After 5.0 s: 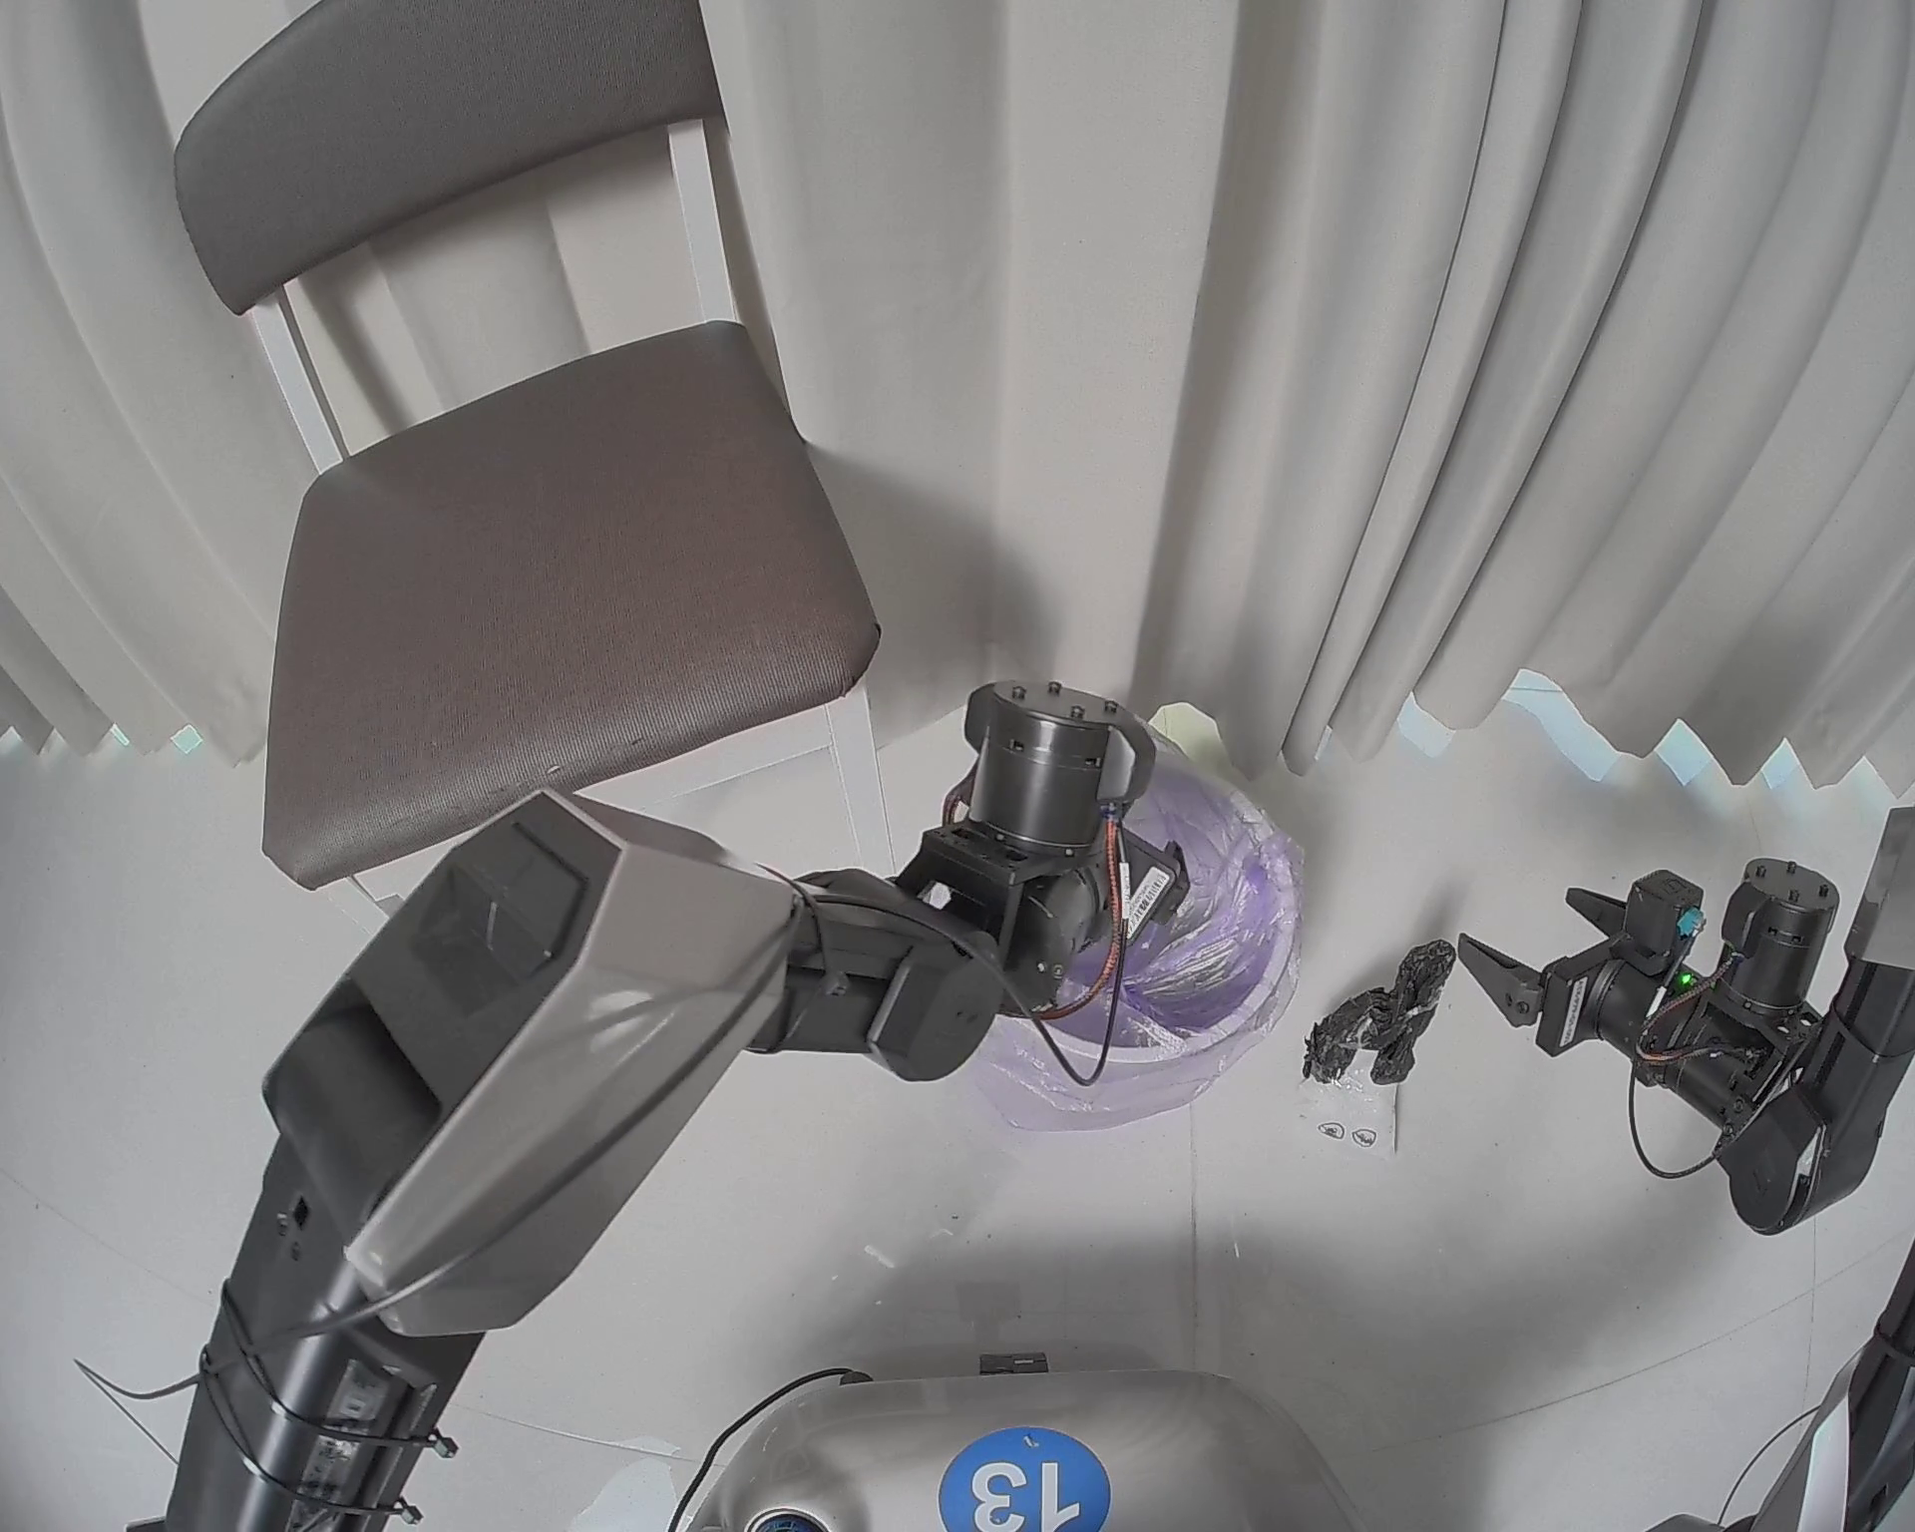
robot's left gripper: (1041, 782)/(1166, 872) (1053, 861)/(1145, 963) (950, 812)/(1042, 900) (920, 785)/(1023, 863) (937, 758)/(1062, 816) (931, 768)/(1060, 818) (941, 784)/(1070, 840) (952, 757)/(1083, 818) (904, 831)/(1021, 889) (922, 796)/(1047, 848) (954, 792)/(1094, 842)
robot's right gripper: (1464, 943)/(1568, 902) (1470, 946)/(1573, 899) (1469, 950)/(1573, 903) (1467, 954)/(1570, 908) (1459, 959)/(1562, 912) (1456, 972)/(1559, 925) (1451, 978)/(1550, 928) (1455, 974)/(1555, 926) (1454, 977)/(1553, 929) (1450, 987)/(1548, 938) (1406, 981)/(1506, 929)

